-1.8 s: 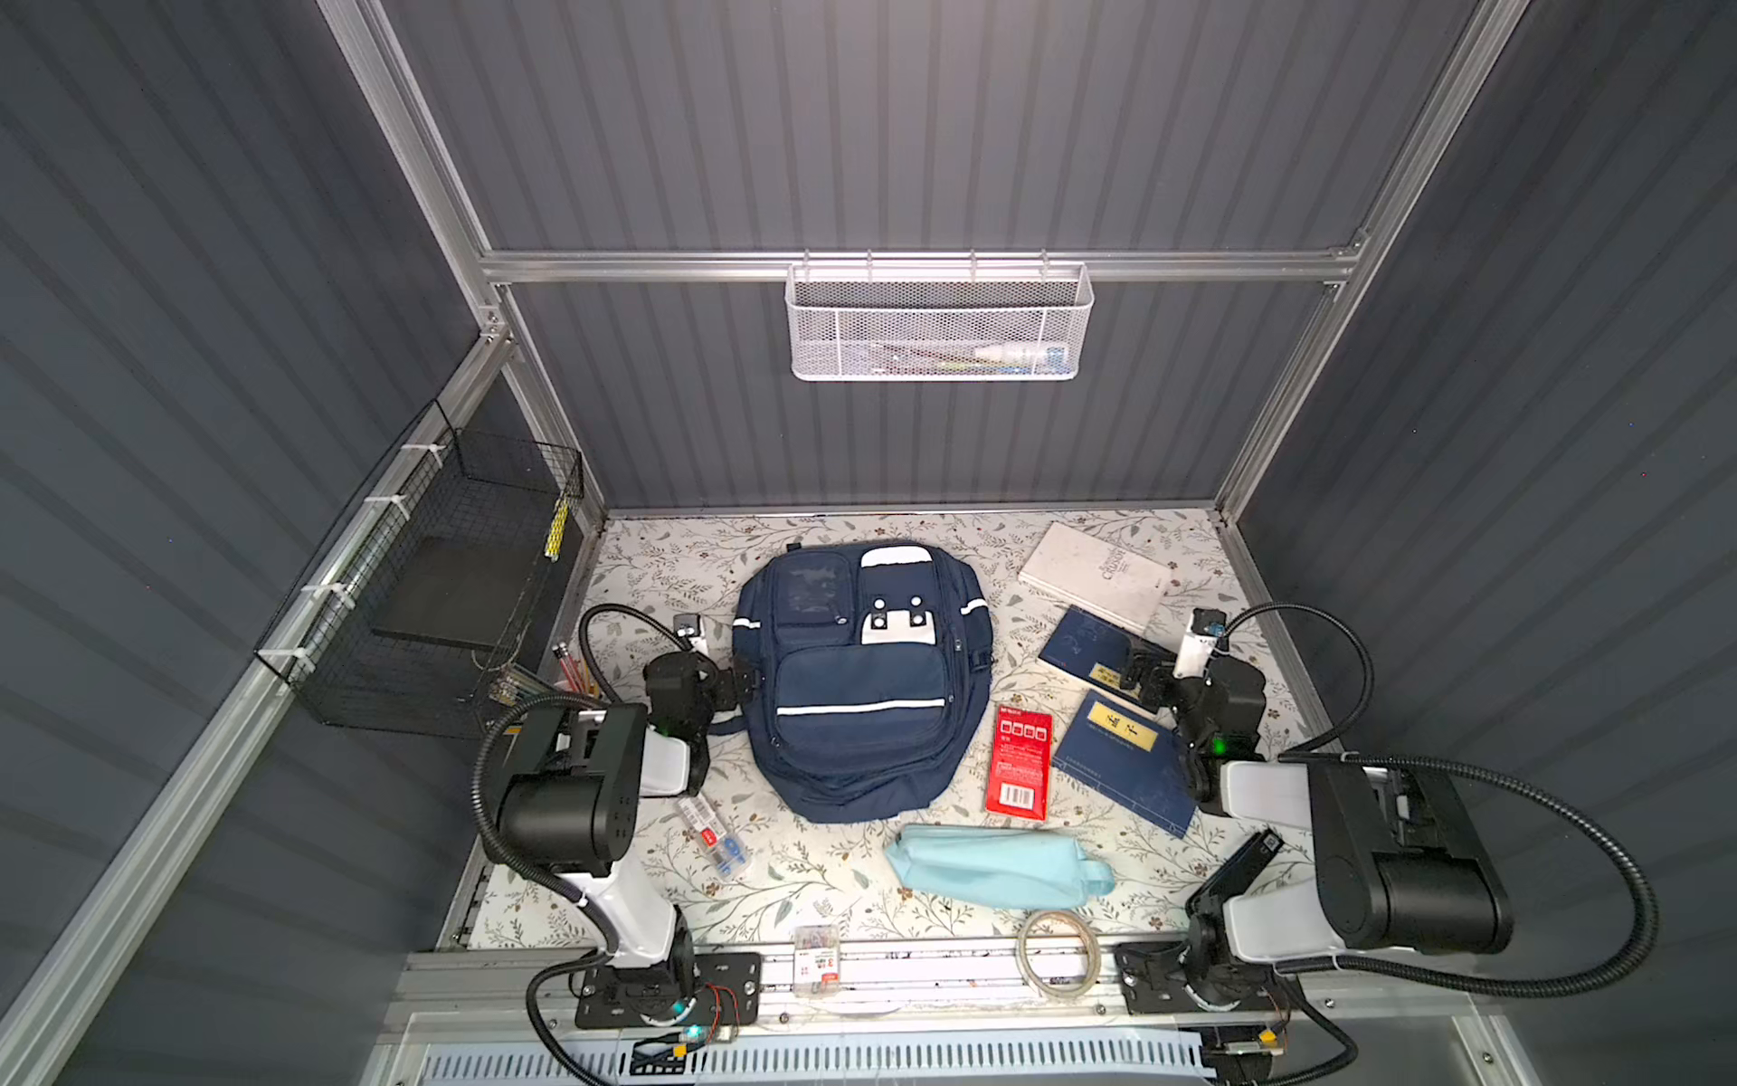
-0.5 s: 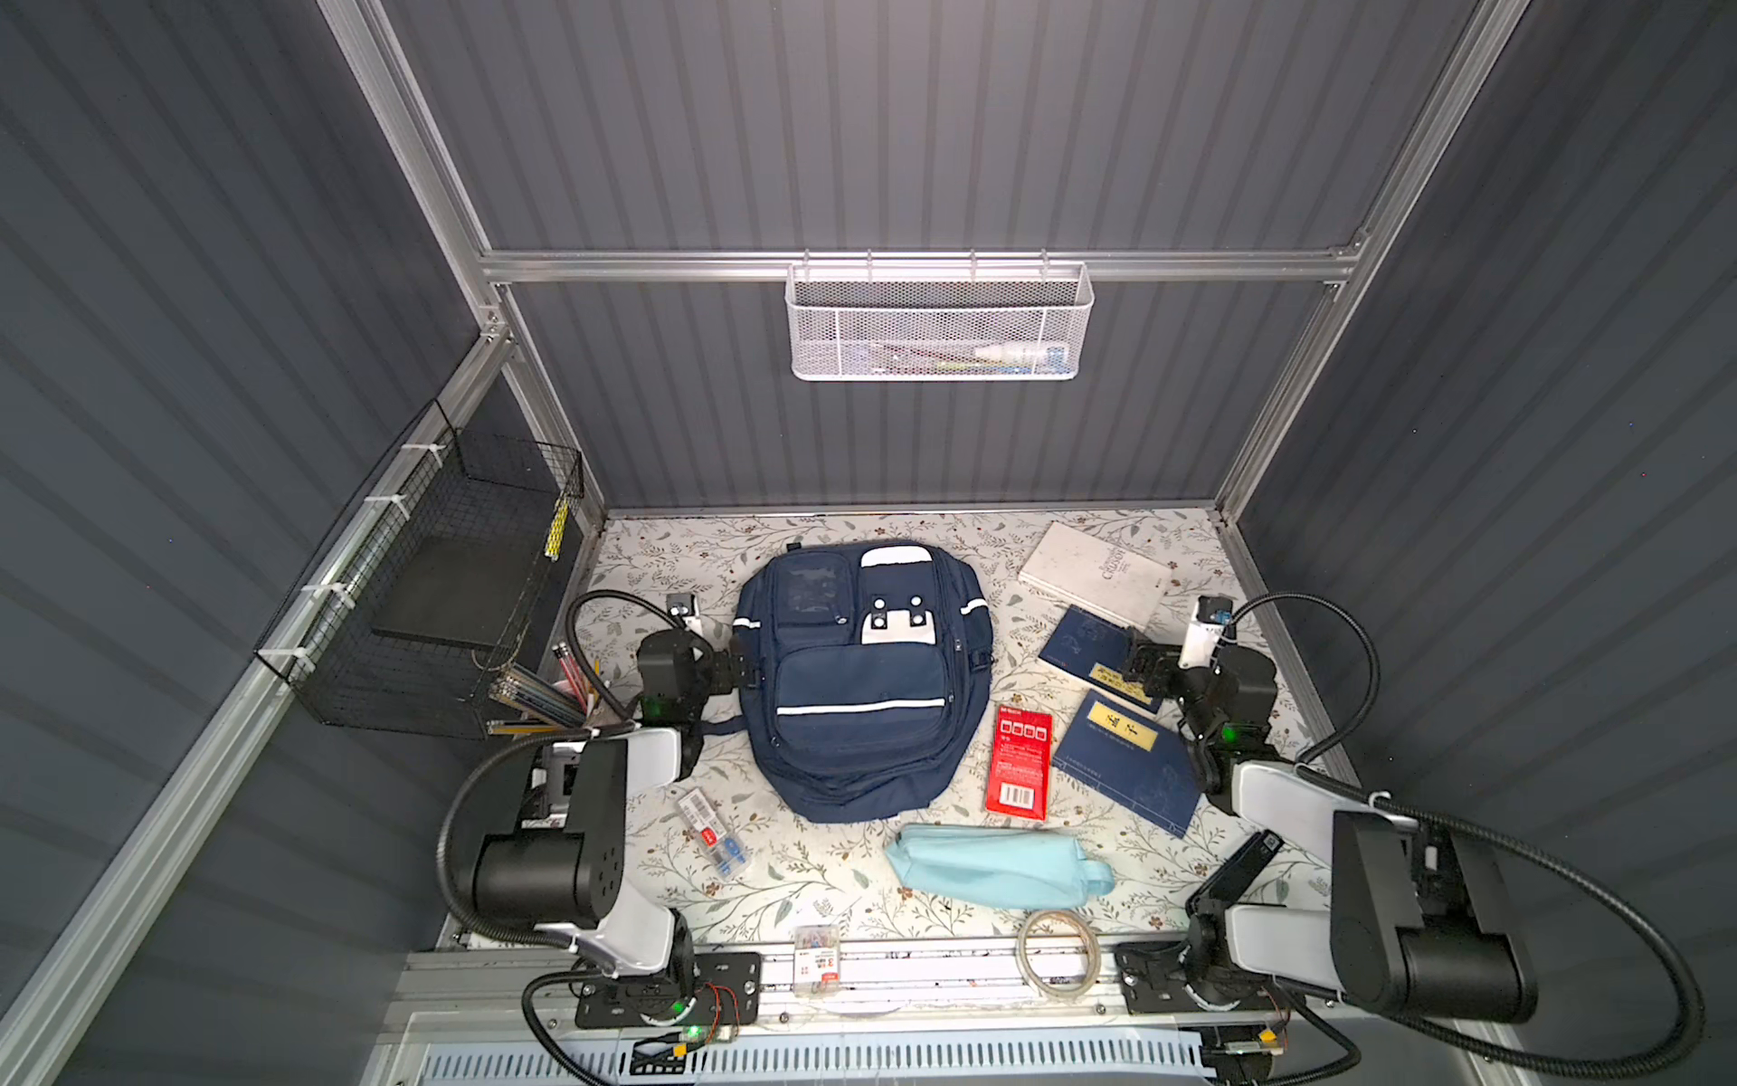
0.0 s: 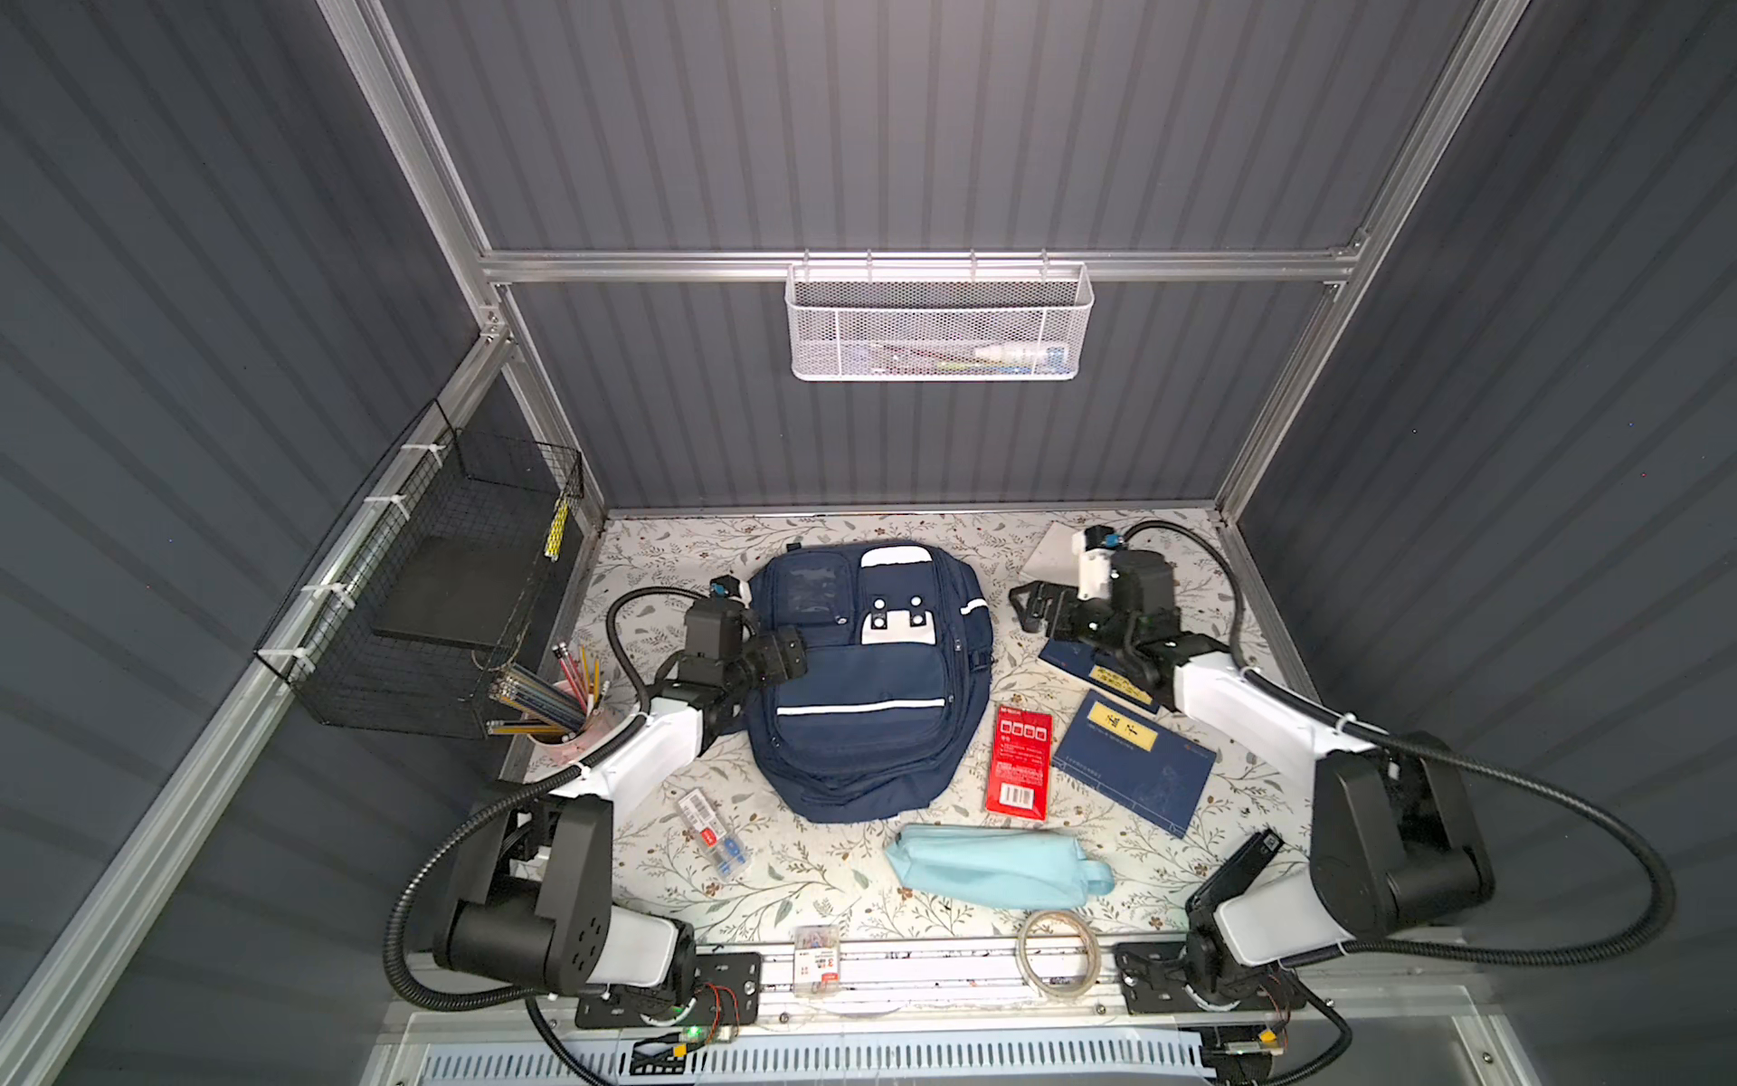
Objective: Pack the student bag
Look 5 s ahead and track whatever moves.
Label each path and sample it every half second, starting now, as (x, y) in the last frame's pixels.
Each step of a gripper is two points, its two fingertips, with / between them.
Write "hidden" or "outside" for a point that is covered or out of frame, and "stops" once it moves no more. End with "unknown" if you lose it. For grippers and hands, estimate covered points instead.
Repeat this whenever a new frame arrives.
navy backpack: (863, 676) (865, 661) (856, 641) (850, 633) (847, 630) (845, 619) stops
robot's left gripper: (746, 650)/(799, 637) (761, 681)/(790, 671) (778, 579)/(809, 569) (761, 582)/(816, 566) (810, 702)/(847, 690) (812, 695)/(841, 684) (865, 721)/(889, 721) (847, 719)/(877, 719) (882, 717)/(883, 717) (879, 721)/(880, 721) (830, 707)/(832, 707)
robot's right gripper: (1015, 593)/(1064, 598) (965, 632)/(983, 636) (943, 665)/(960, 666) (960, 660)/(981, 625) (944, 688)/(943, 655) (930, 682)/(930, 682) (904, 690)/(904, 690) (894, 699)/(894, 699) (896, 697)/(896, 697) (900, 696)/(900, 696) (904, 684)/(904, 684)

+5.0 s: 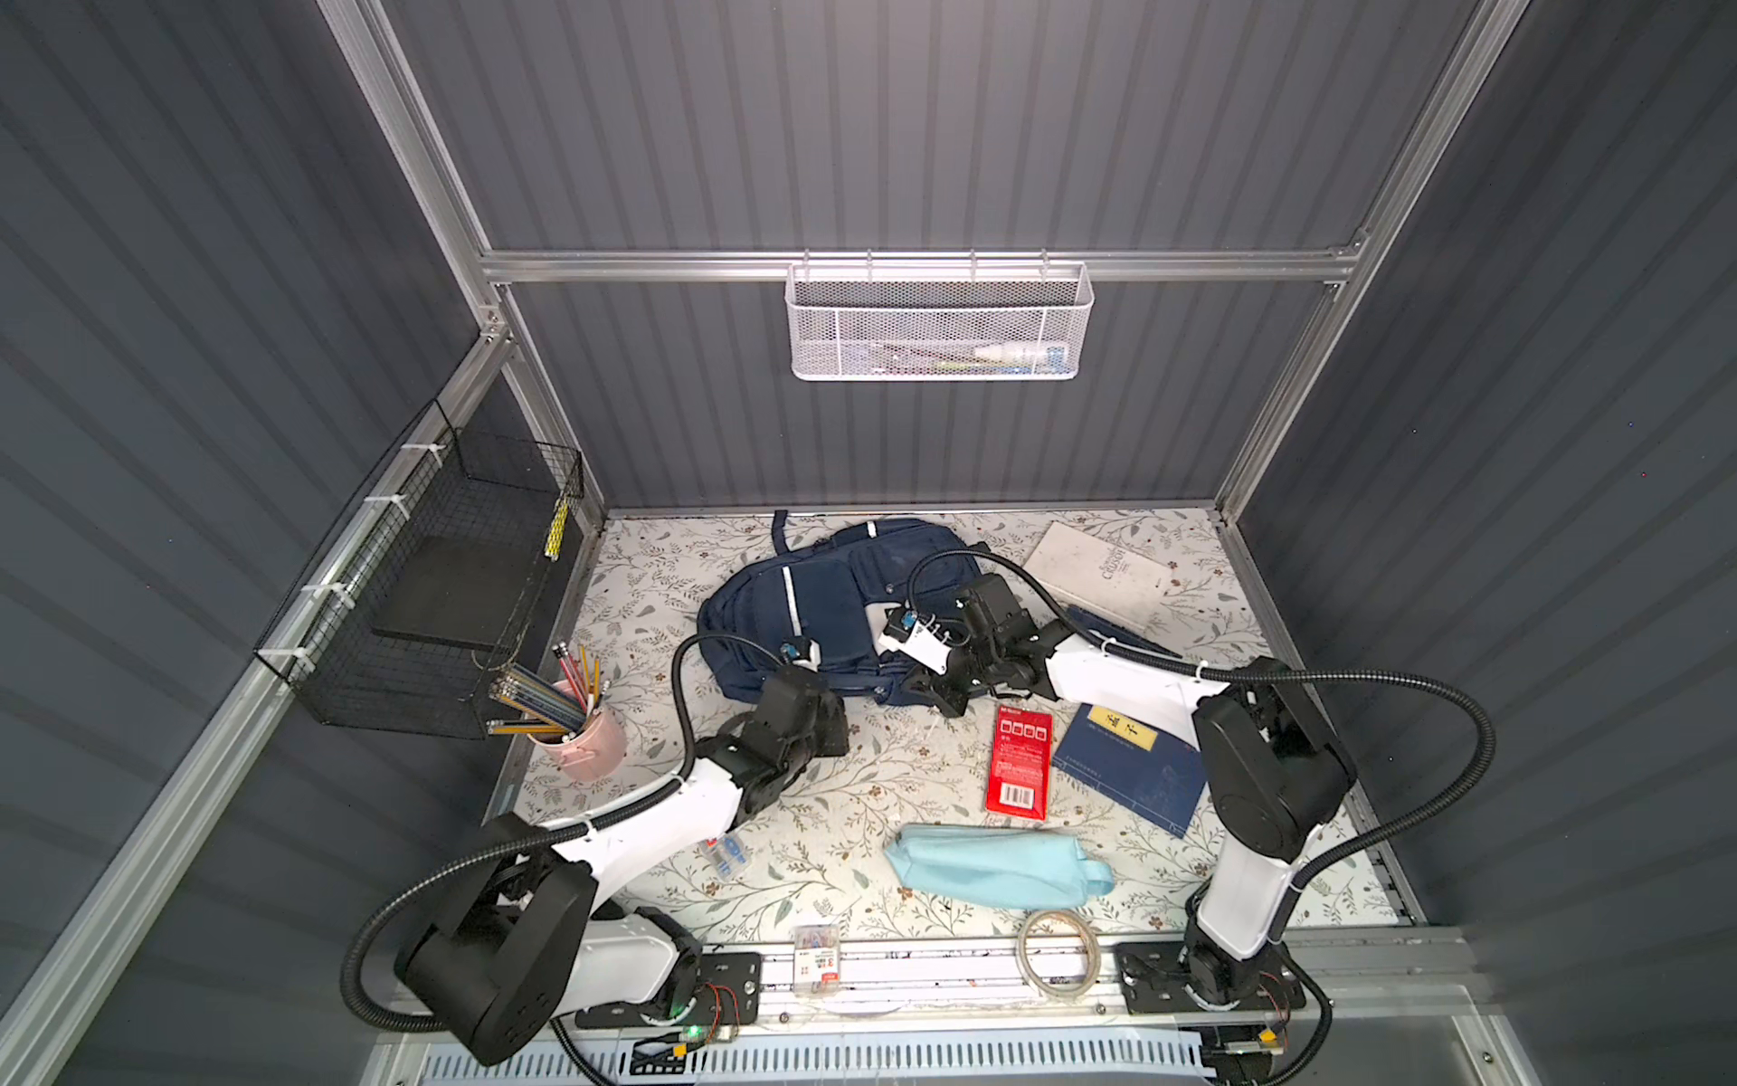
navy backpack: (833, 614) (845, 615) (856, 619) (875, 626) (890, 626) (888, 631) (895, 642) stops
robot's left gripper: (830, 707)/(832, 707) (807, 689)/(808, 689) (838, 713)/(839, 712) (822, 717)/(823, 717) (776, 672)/(777, 672) (789, 685)/(791, 685) (853, 722)/(855, 722) (815, 706)/(817, 706) (785, 707)/(786, 707) (861, 751)/(863, 751) (874, 737)/(876, 737)
robot's right gripper: (904, 684)/(904, 684) (926, 658)/(927, 658) (868, 704)/(878, 670) (865, 708)/(866, 703) (875, 699)/(876, 693) (893, 693)/(900, 660) (869, 718)/(870, 714) (876, 729)/(876, 727) (889, 709)/(889, 707) (885, 734)/(890, 695) (889, 739)/(889, 738)

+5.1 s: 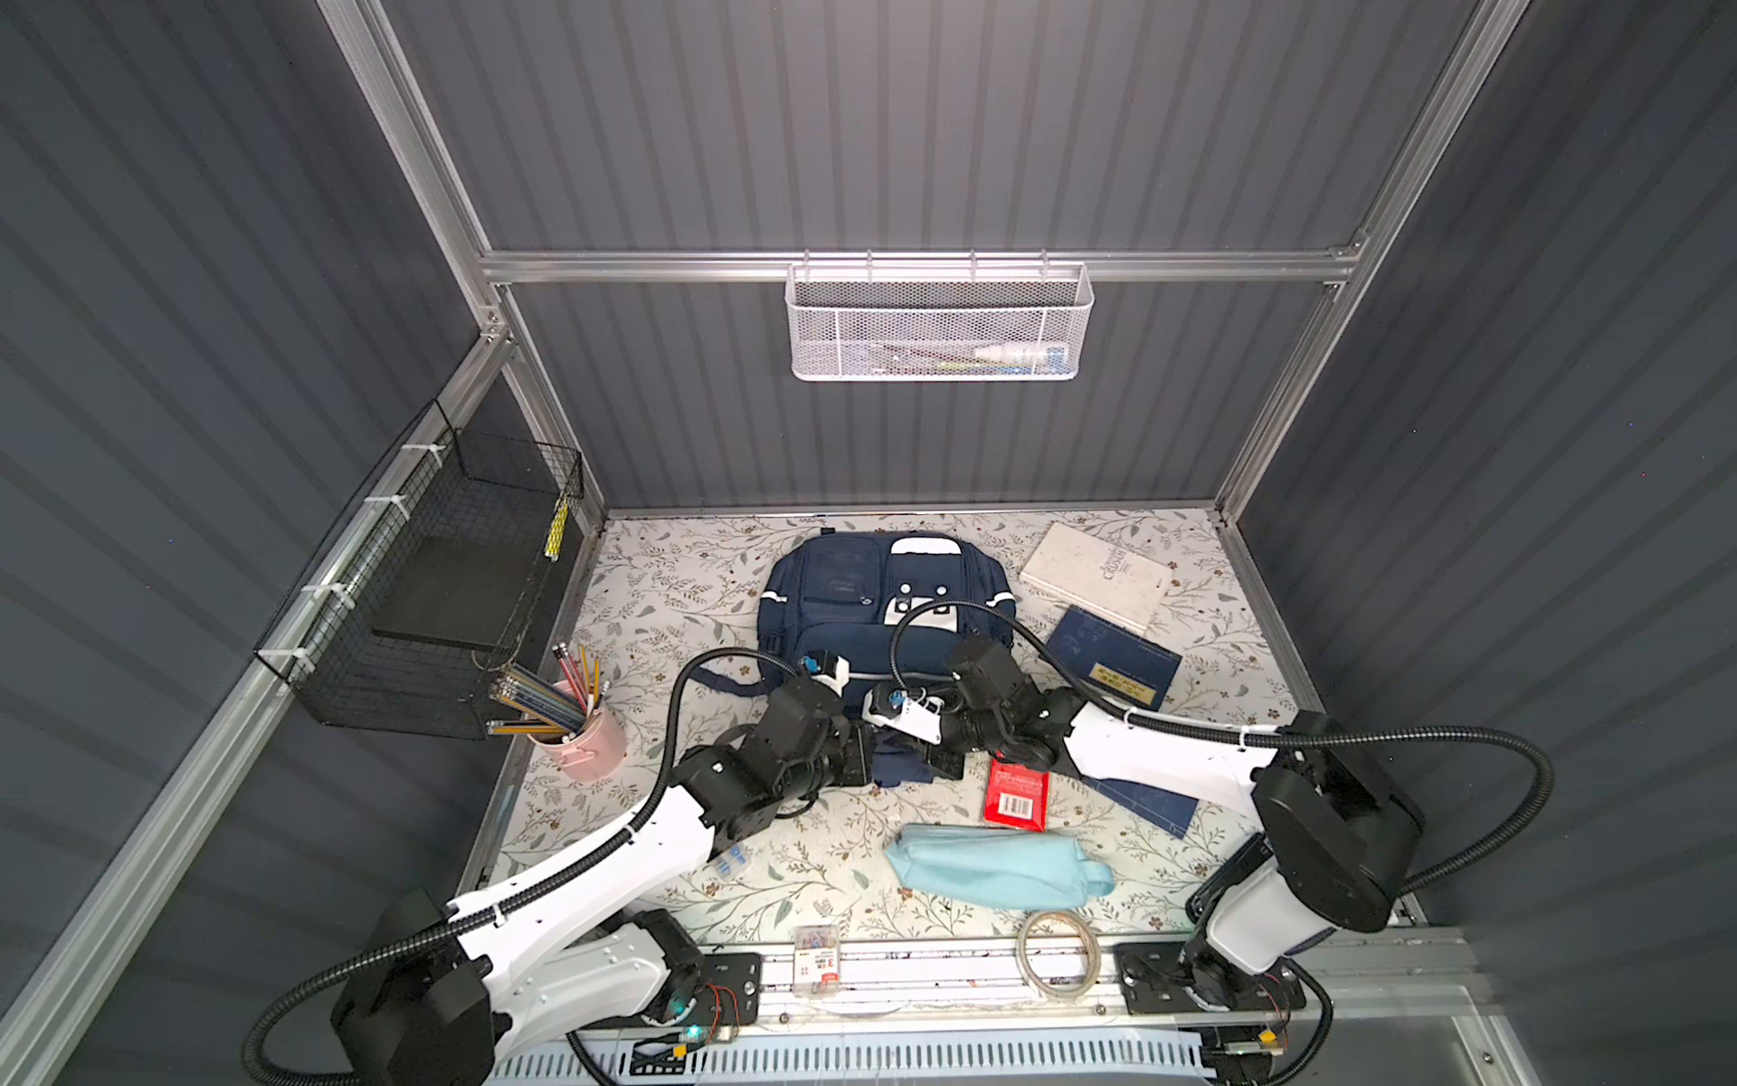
navy backpack: (882, 646) (884, 645) (873, 631) (855, 640) stops
robot's left gripper: (869, 735)/(870, 735) (799, 706)/(801, 706) (815, 706)/(816, 706) (858, 737)/(859, 737) (844, 728)/(846, 727) (807, 707)/(809, 707) (760, 687)/(760, 687) (779, 703)/(818, 697) (810, 740)/(846, 745) (835, 730)/(844, 732) (782, 722)/(788, 722)
robot's right gripper: (888, 739)/(889, 739) (892, 735)/(892, 734) (927, 711)/(934, 689) (889, 762)/(898, 720) (881, 739)/(881, 738) (881, 730)/(881, 729) (898, 738)/(898, 737) stops

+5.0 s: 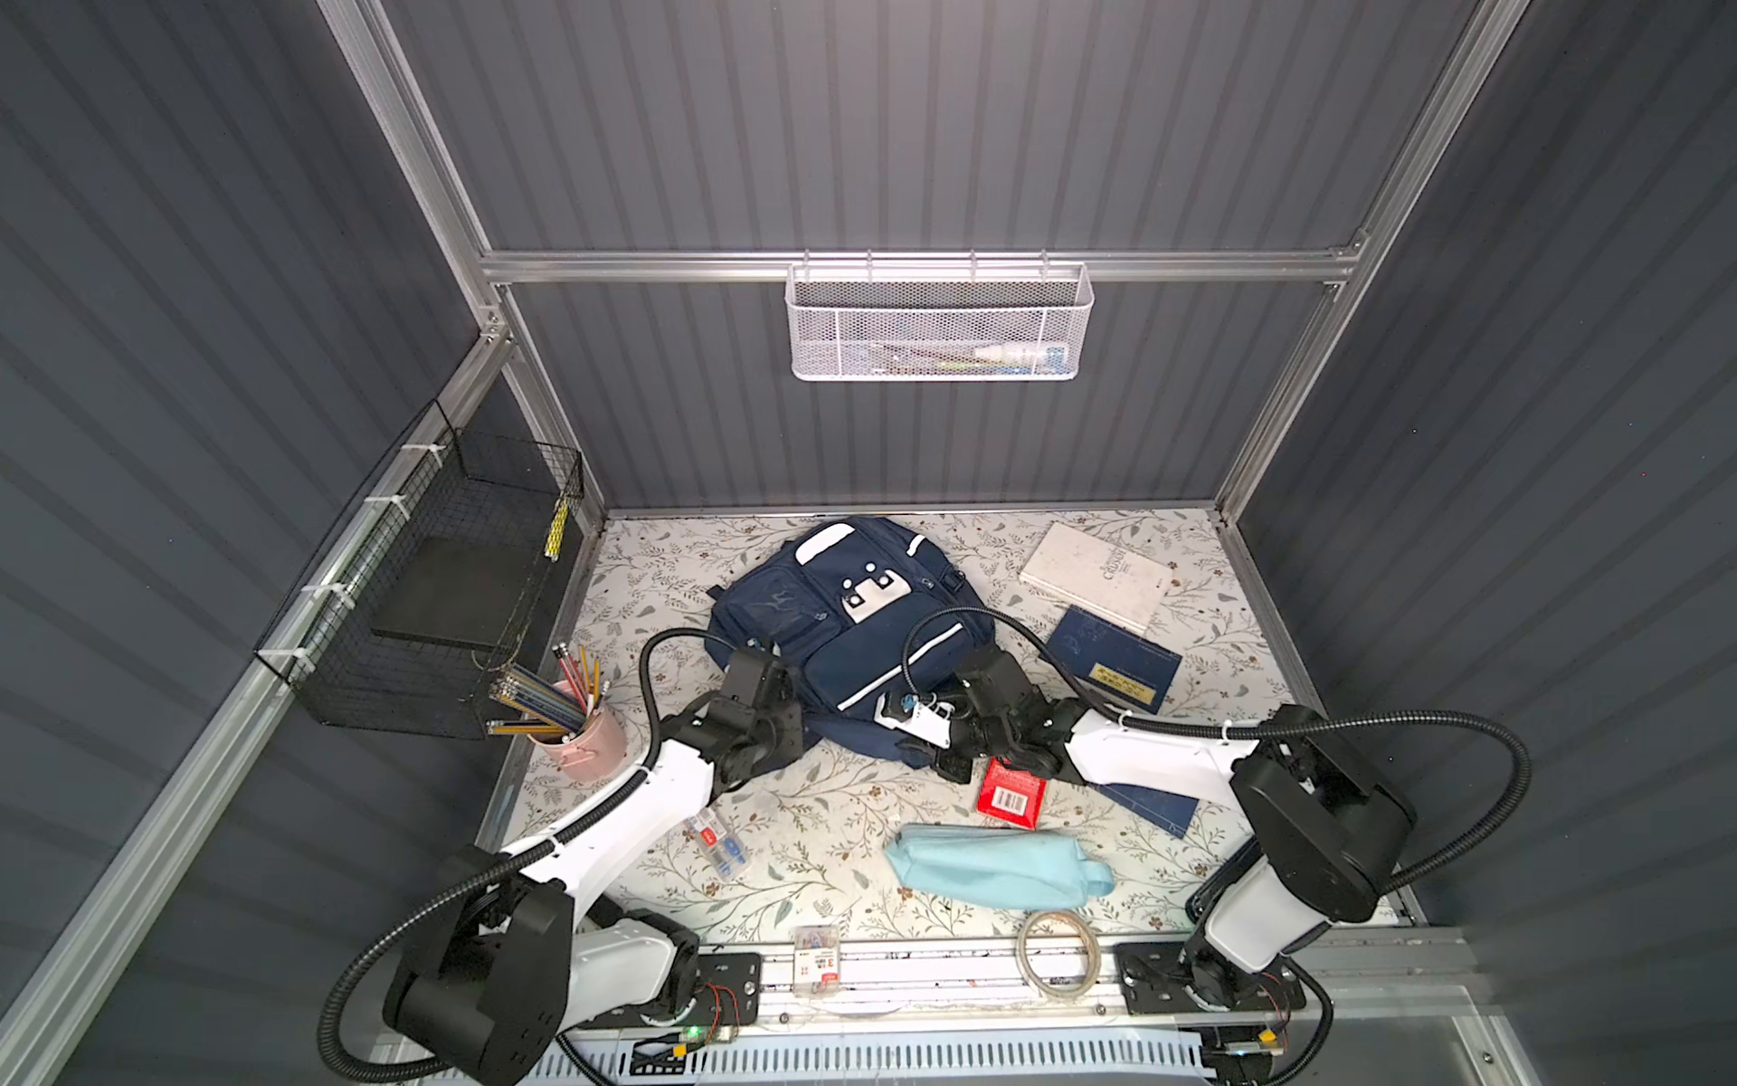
blue book with yellow label: (1132, 766) (1132, 766) (1132, 766) (1132, 766) (1132, 766) (1132, 766) (1132, 758) (1142, 719) (1070, 669) (1011, 691) (999, 687)
robot's left gripper: (778, 720)/(784, 720) (746, 701)/(753, 699) (810, 670)/(875, 677) (992, 638)/(1046, 665) (1053, 704)/(1102, 730) (1077, 706)/(1122, 725) (1094, 721)/(1107, 724) (1116, 682)/(1120, 683) (1019, 625)/(1021, 628) (1000, 641)/(1001, 645) (991, 636)/(992, 640)
robot's right gripper: (899, 743)/(899, 742) (902, 745)/(902, 743) (935, 705)/(970, 658) (1105, 665)/(1158, 685) (1159, 729)/(1211, 775) (1159, 743)/(1207, 791) (1162, 728)/(1199, 768) (1194, 686)/(1241, 727) (1131, 620)/(1166, 628) (1038, 643)/(1058, 637) (1016, 660)/(1017, 659)

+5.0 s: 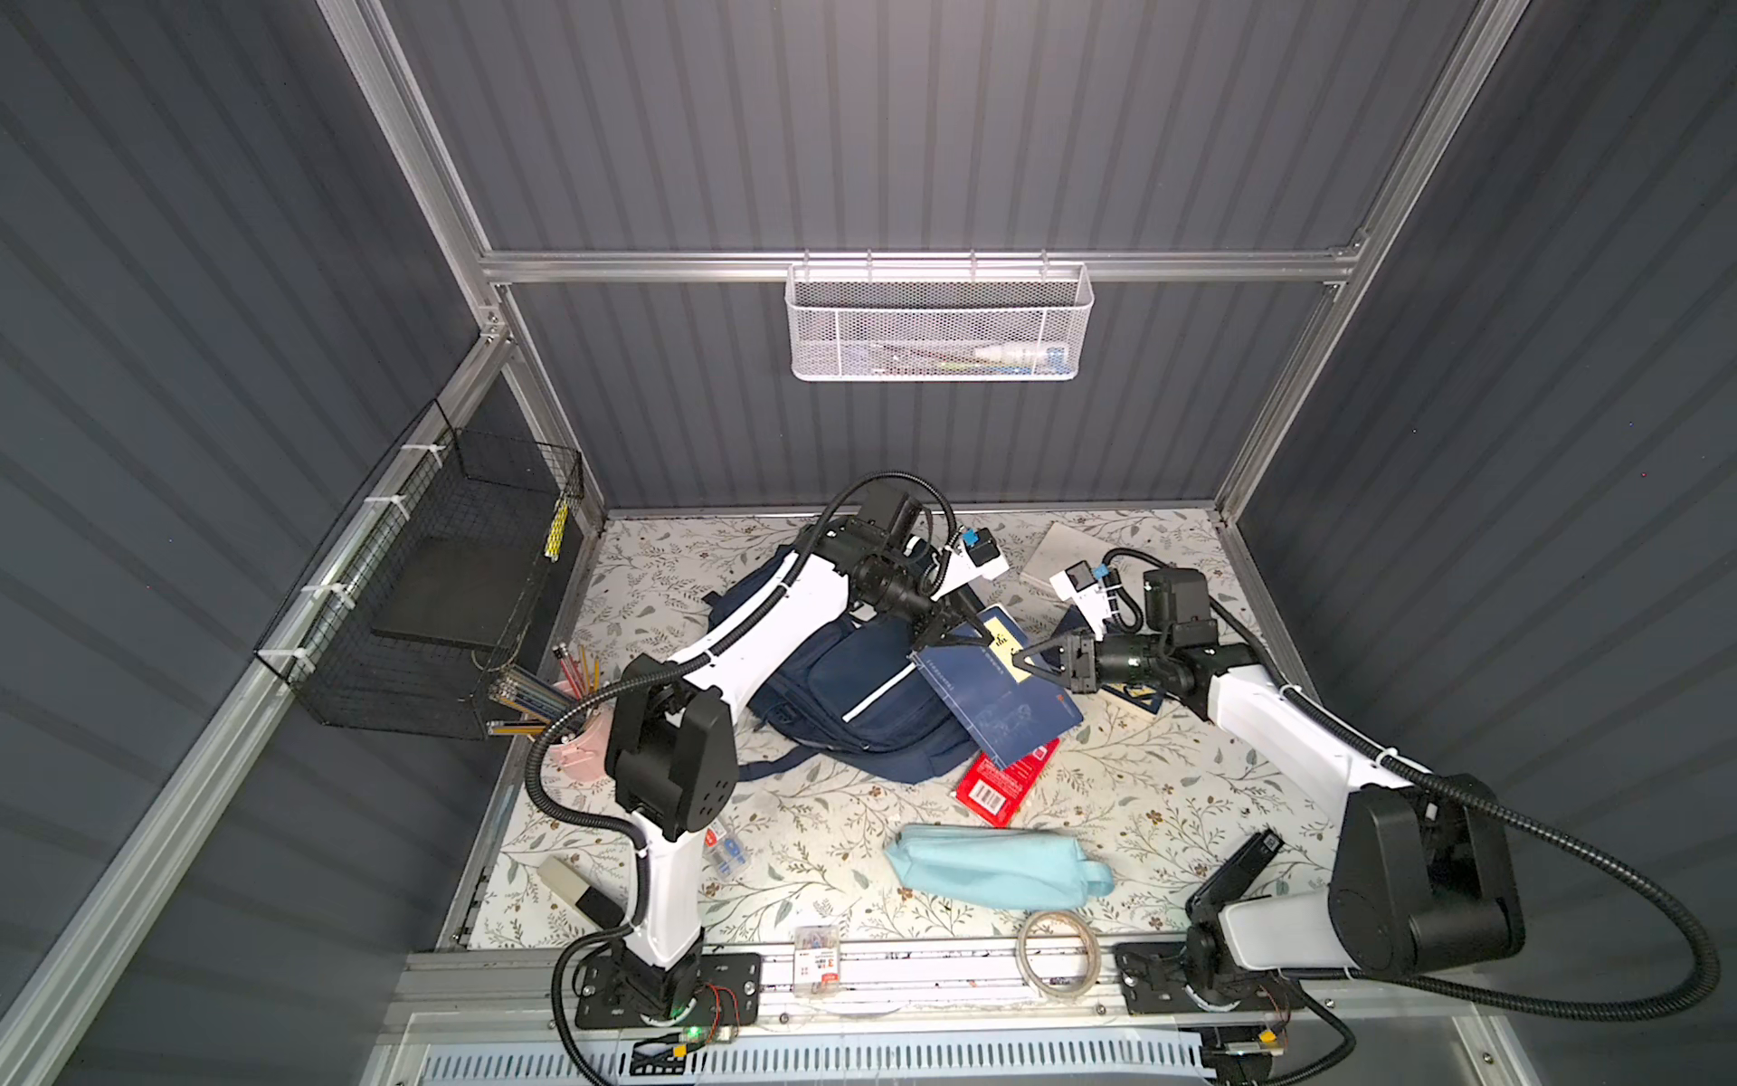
blue book with yellow label: (999, 687) (1048, 660) (1075, 662) (1044, 665) (996, 673) hidden hidden hidden hidden hidden hidden
blue book with yellow label: (1110, 657) (1110, 657) (1110, 657) (1110, 657) (1110, 657) (1110, 657) (1110, 657) (1110, 657) (1110, 657) (1107, 672) (1104, 691)
robot's left gripper: (990, 636)/(991, 639) (914, 597)/(961, 628) (911, 646)/(956, 681) (931, 676)/(932, 677) (898, 577)/(899, 578) (904, 580)/(905, 581) (900, 578)/(901, 578) (905, 624)/(915, 625) (991, 595)/(1039, 611) (1033, 646)/(1075, 660) (1042, 651)/(1083, 662)
robot's right gripper: (1016, 659)/(1016, 659) (1072, 646)/(1074, 646) (1100, 651)/(1102, 651) (1094, 650)/(1095, 651) (1028, 663)/(1029, 664) (911, 605)/(913, 607) (882, 601)/(904, 622) (1061, 625)/(1094, 651) (1144, 644)/(1178, 677) (1146, 620)/(1178, 649) (1130, 643)/(1159, 670)

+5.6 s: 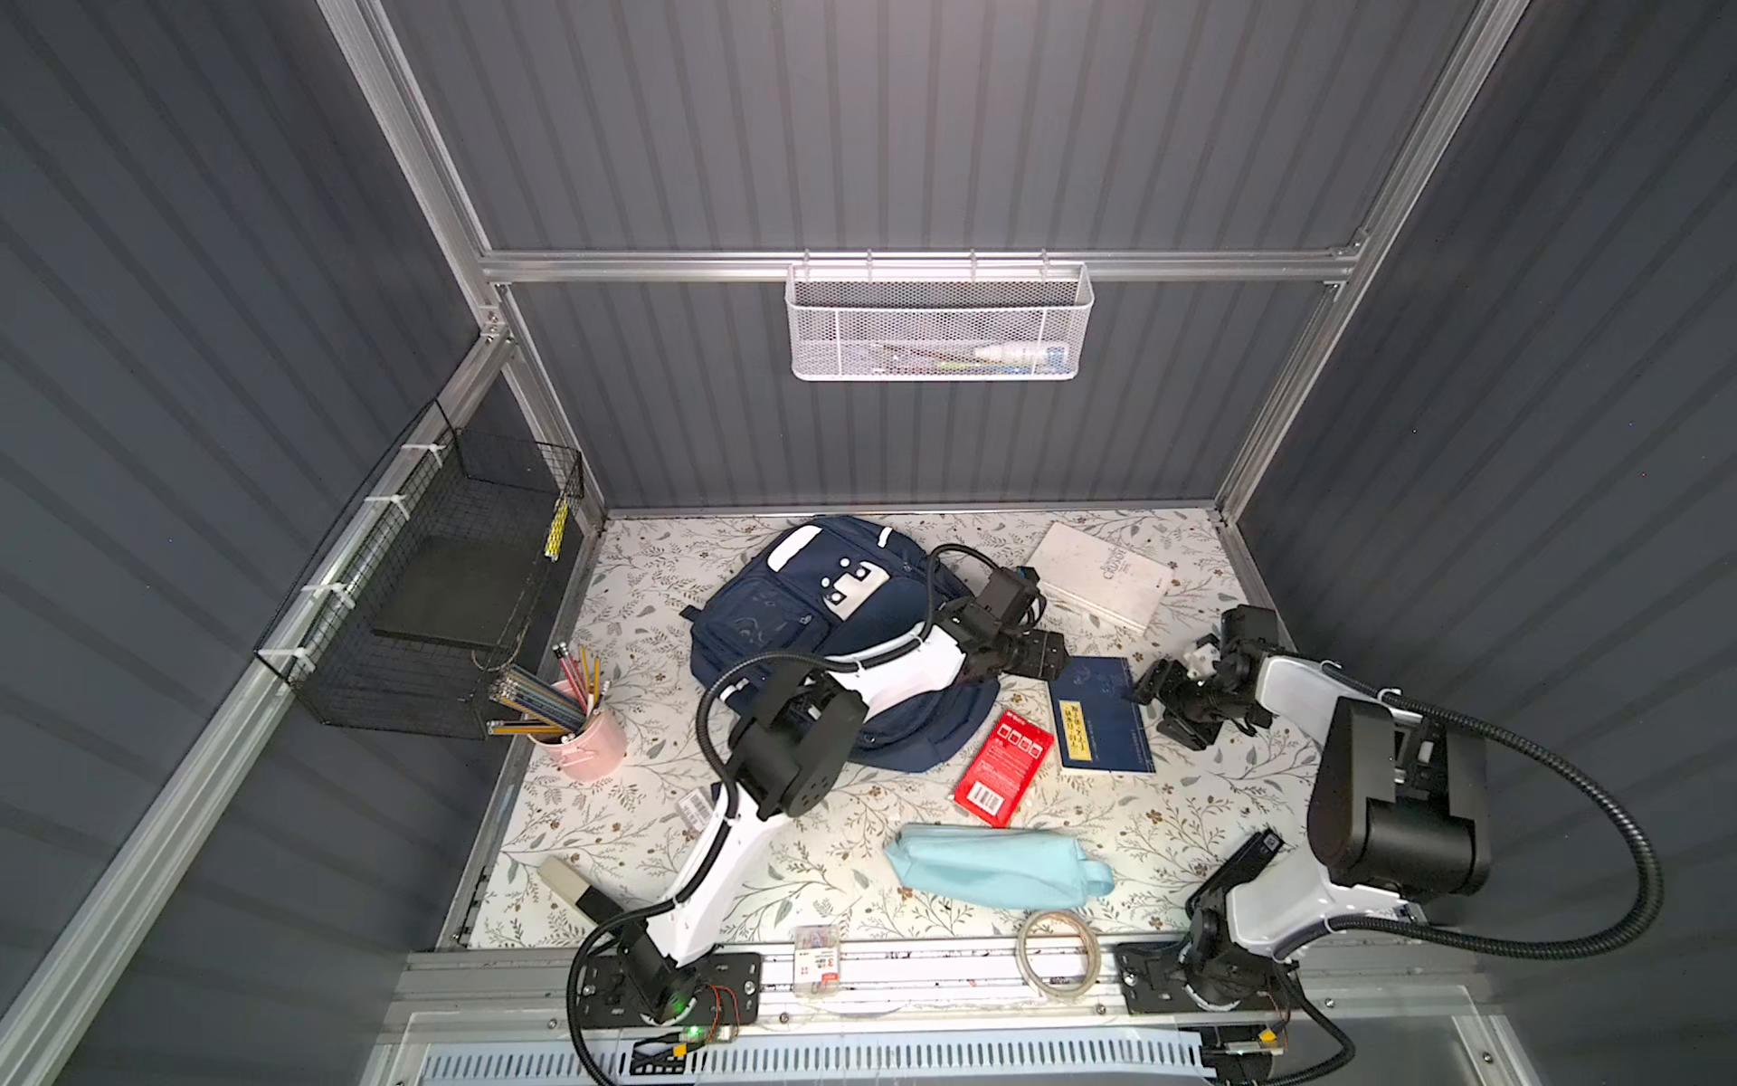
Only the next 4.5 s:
blue book with yellow label: (1099, 714) (1099, 714) (1101, 711) (1102, 711) (1102, 715) (1106, 698) (1114, 661) (1119, 667) (1113, 660) (1086, 652)
robot's left gripper: (1022, 650)/(1067, 658) (1045, 686)/(1086, 693) (1052, 700)/(1083, 702) (1061, 692)/(1073, 690) (1075, 694)/(1077, 693) (1088, 673)/(1090, 673) (1099, 641)/(1101, 640) (1055, 654)/(1097, 644) (915, 597)/(957, 602) (896, 656)/(936, 679)
robot's right gripper: (1125, 697)/(1156, 725) (1121, 694)/(1151, 723) (1113, 686)/(1139, 713) (1130, 682)/(1145, 703) (1128, 698)/(1139, 713) (1137, 680)/(1159, 707) (1129, 653)/(1139, 670) (1140, 650)/(1141, 652) (1132, 649)/(1134, 651) (1097, 637)/(1099, 638)

